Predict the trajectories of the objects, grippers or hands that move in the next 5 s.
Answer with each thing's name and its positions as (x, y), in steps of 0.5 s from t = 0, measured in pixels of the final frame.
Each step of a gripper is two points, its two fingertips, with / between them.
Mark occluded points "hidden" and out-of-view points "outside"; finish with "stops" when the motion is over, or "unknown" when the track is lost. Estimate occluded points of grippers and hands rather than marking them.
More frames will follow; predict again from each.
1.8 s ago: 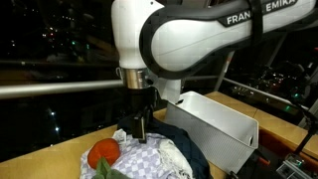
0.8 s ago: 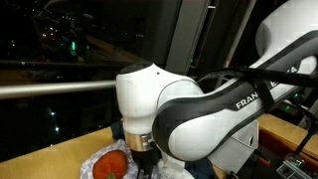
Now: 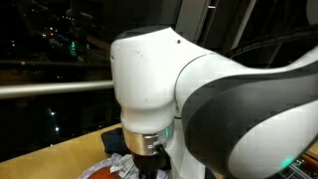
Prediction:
purple checkered cloth: (124, 174) (141, 170) (167, 139) (198, 94) (226, 55) (237, 47) (243, 45) (224, 73) (216, 96) (213, 114) (210, 129)
orange plush vegetable with green leaves: (103, 177) (70, 177) (62, 177) (67, 177) (71, 177) stops
cream knitted cloth: hidden (199, 168) (199, 168) (199, 169) (199, 169) (203, 170) (206, 170) stops
gripper: outside (173, 159)/(173, 159) (188, 145)/(188, 145) (217, 83)/(217, 83) (239, 25)/(239, 25) (247, 23)/(247, 23) (257, 18)/(257, 18) (235, 53)/(235, 53) (227, 76)/(227, 76) (224, 89)/(221, 93) (219, 98)/(212, 108)

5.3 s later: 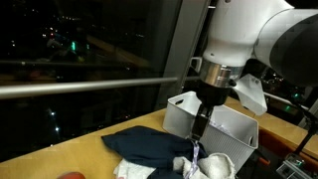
purple checkered cloth: (210, 129) (210, 129) hidden hidden hidden hidden hidden hidden hidden hidden (206, 123)
navy garment: (155, 151) (155, 151) (155, 151) (155, 151) (155, 151) (155, 151) (156, 150) (162, 143) (177, 119) (198, 99) (218, 71)
cream knitted cloth: (206, 170) (206, 170) (206, 170) (206, 171) (205, 173) (204, 175) (203, 174) (204, 161) (215, 127) (229, 90) (242, 59)
pink garment: hidden hidden hidden hidden hidden hidden hidden (152, 174) (169, 152) (191, 117) (208, 85)
gripper: (203, 117)/(196, 135) (184, 138)/(175, 164) (190, 149)/outside (194, 162)/outside (192, 167)/outside (188, 176)/outside (186, 177)/outside (190, 150)/(189, 154) (207, 102)/(206, 105) (225, 70)/(223, 72) (246, 35)/(245, 37)

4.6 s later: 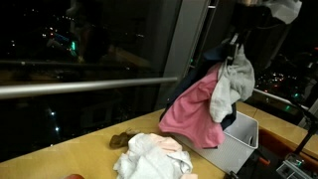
navy garment: (203, 94) (221, 66) (217, 76) (205, 101) (198, 113) (198, 113) (198, 113) hidden hidden hidden hidden
cream knitted cloth: (232, 82) (245, 53) (237, 62) (221, 100) (213, 124) (213, 124) (213, 124) (213, 124) (213, 124) hidden hidden
pink garment: (195, 110) (212, 79) (207, 87) (202, 107) (200, 117) (200, 117) (200, 117) hidden hidden hidden hidden
peach cloth: (171, 154) (171, 154) (171, 154) (171, 154) (171, 154) (171, 154) (171, 154) (171, 156) (171, 158) (167, 161) (167, 160)
gripper: (230, 62)/(228, 64) (247, 33)/(245, 34) (239, 42)/(238, 44) (231, 59)/(228, 62) (233, 58)/(225, 66) (214, 63)/(206, 74) (179, 96)/(170, 112) (161, 135)/(151, 155) (157, 155)/(147, 177) (150, 166)/outside (145, 173)/(144, 176)

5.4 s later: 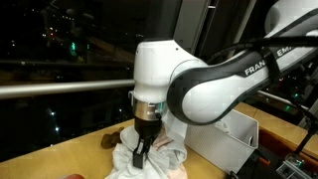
white towel: (147, 159) (161, 119) (196, 69) (210, 78) (209, 100) (208, 105) (206, 110) (205, 113) stops
peach cloth: (169, 157) (186, 107) (221, 66) (232, 77) (227, 102) (225, 111) (224, 120) (223, 126) stops
gripper: (145, 158)/(145, 158) (164, 99)/(164, 99) (198, 53)/(198, 53) (212, 64)/(212, 64) (210, 89)/(210, 89) (210, 91)/(206, 96) (197, 79)/(191, 89) (169, 84)/(162, 98) (145, 102)/(138, 118) (136, 124)/(129, 140) (134, 141)/(128, 153)

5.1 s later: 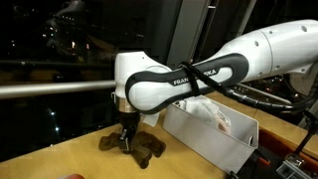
brown plush animal: (134, 146) (133, 135) (155, 98) (186, 84) (211, 99) (221, 116) (224, 124) (228, 127) stops
gripper: (132, 142)/(128, 152) (131, 135)/(129, 138) (151, 99)/(150, 101) (181, 83)/(180, 84) (207, 99)/(206, 100) (222, 116)/(219, 120) (223, 99)/(216, 108) (194, 90)/(186, 105) (144, 106)/(131, 129) (105, 132)/(84, 164) (86, 153)/outside

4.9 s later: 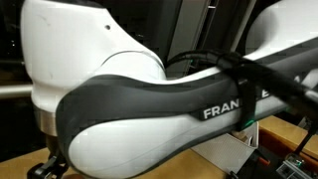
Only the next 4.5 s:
orange plush vegetable with green leaves: (73, 177) hidden (80, 177) (89, 175) (111, 160) (143, 136) (178, 118) (211, 101) (214, 99) (210, 109)
gripper: (87, 150)/outside (85, 167)/outside (82, 170)/outside (91, 164)/(88, 166) (112, 135)/(109, 136) (140, 106)/(138, 107) (180, 98)/(179, 99) (215, 86)/(213, 87) (215, 79)/(214, 80) (205, 94)/(200, 98)

